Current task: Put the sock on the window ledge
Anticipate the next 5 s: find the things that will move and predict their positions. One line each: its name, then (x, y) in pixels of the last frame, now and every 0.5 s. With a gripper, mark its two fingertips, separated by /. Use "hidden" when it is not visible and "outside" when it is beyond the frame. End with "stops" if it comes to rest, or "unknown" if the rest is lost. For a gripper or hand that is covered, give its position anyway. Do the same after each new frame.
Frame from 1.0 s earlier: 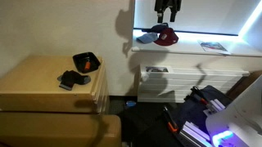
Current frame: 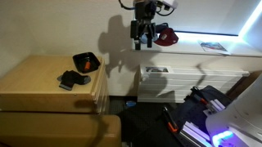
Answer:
black and gray sock: (73, 79) (73, 79) (73, 79) (73, 79) (73, 79) (73, 79) (73, 79) (73, 79) (73, 79) (74, 80) (64, 70)
gripper: (148, 47)/(138, 49) (109, 50)/(95, 59) (103, 56)/(89, 66) (75, 65)/(55, 74) (72, 65)/(51, 72) (69, 72)/(49, 74) (74, 74)/(57, 73) (77, 78)/(62, 76) (77, 80)/(65, 79) (73, 81)/(69, 80) (60, 68)/(58, 68)

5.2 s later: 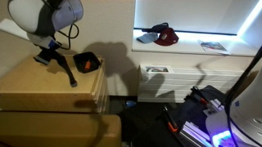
black and gray sock: (58, 64) (69, 28) (109, 14) (124, 14) (150, 12) (188, 10) (192, 13) (200, 13) (196, 27) (195, 32) (191, 32)
gripper: (48, 54)/(47, 54) (46, 11)/(44, 10) outside outside outside outside outside outside (198, 16)/(197, 15) (197, 22)/(197, 22) (193, 23)/(193, 23)

